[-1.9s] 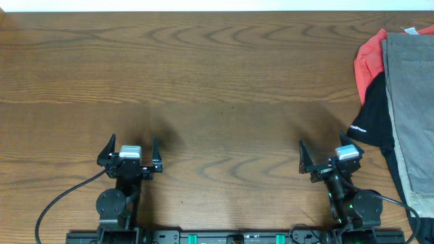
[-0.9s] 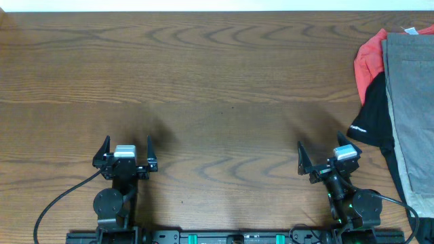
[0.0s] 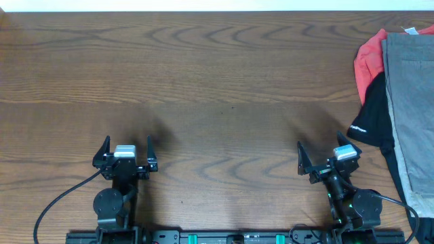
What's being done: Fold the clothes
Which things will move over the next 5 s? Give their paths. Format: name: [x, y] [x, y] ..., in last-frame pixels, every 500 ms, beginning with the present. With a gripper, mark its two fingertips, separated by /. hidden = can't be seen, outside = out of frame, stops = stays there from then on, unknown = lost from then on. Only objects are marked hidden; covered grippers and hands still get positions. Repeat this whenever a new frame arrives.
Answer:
robot's right gripper: [299, 142]/[335, 132] [283, 154]/[309, 136] [287, 158]/[304, 136] [298, 148]/[323, 119] [287, 82]/[319, 65] [323, 37]/[364, 32] [365, 35]/[405, 33] [375, 73]/[406, 62] [380, 72]/[409, 62] [375, 58]/[409, 51] [386, 67]/[421, 62]

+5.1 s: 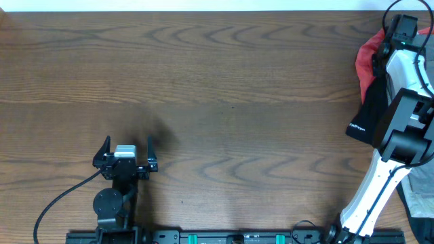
gray shorts: [415, 110] [415, 110] [415, 110] [414, 103] [383, 89] [301, 85] [216, 96] stops
robot's right gripper: [387, 67]/[420, 63] [394, 65]/[406, 63] [397, 65]/[397, 65] [406, 51]/[406, 51] [364, 20]/[364, 20] [214, 49]/[214, 49] [147, 104]/[161, 96] [216, 66]/[240, 60] [278, 82]/[300, 82] [331, 102]/[331, 102] [328, 116]/[328, 116]

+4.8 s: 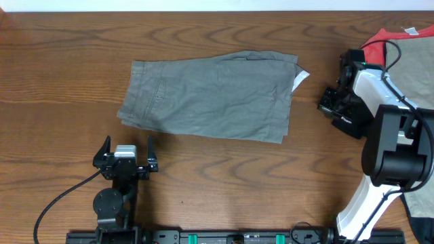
robot's right gripper: [327, 115]/[327, 115] [339, 122]/[339, 122] [372, 147]/[372, 147] [349, 76]/[378, 95] [282, 83]/[309, 92] [270, 100]/[296, 107] [267, 103]/[290, 108] [269, 105]/[293, 110] [268, 107]/[290, 111] [267, 108]/[291, 112] [275, 111]/[285, 112]

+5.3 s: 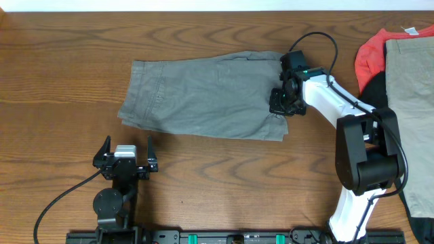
gray shorts: [217, 96] [236, 99] [263, 98] stops
robot's left gripper: [111, 137]/[148, 138] [111, 137]/[148, 138] [111, 137]/[148, 138] [111, 137]/[148, 138] [111, 137]/[148, 138] [111, 137]/[148, 138] [125, 134]/[161, 139] [125, 122]/[163, 131] [135, 101]/[167, 99] [150, 108]/[174, 102] [160, 117]/[180, 108]
robot's right gripper: [278, 111]/[278, 111] [300, 115]/[300, 115] [322, 95]/[334, 98] [292, 54]/[325, 58] [251, 59]/[285, 58] [319, 56]/[353, 66] stops

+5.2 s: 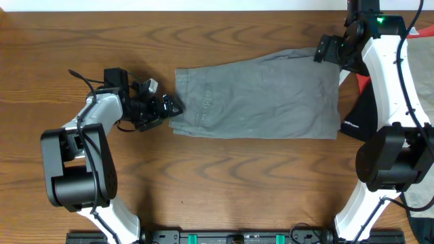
gray shorts: [263, 98] [264, 98] [268, 98] [244, 103] [217, 109] [195, 117] [188, 121] [187, 122] [185, 123] stops
robot's left gripper: [161, 121]/[182, 112] [175, 121]/[190, 114] [181, 122]/[183, 121] [162, 124]/[162, 124] [130, 126]/[131, 126] [136, 110]/[137, 109] [168, 114]/[168, 114] [118, 101]/[121, 100] [100, 115]/[117, 110] [71, 130]/[96, 116] [69, 147]/[87, 128]

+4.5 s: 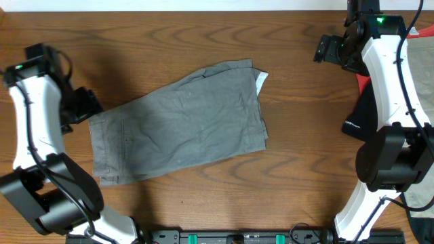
gray shorts: [184, 124] [184, 124] [184, 124] [184, 124] [186, 123] [194, 121] [203, 118] [211, 114] stops
robot's left gripper: [71, 130]/[96, 116] [69, 147]/[87, 128] [82, 143]/[97, 124] [87, 149]/[103, 132] [101, 153]/[115, 136] [112, 149]/[121, 136] [118, 145]/[129, 130] [132, 138]/[143, 129] [123, 137]/[138, 124] [113, 129]/[132, 115] [130, 130]/[143, 119]

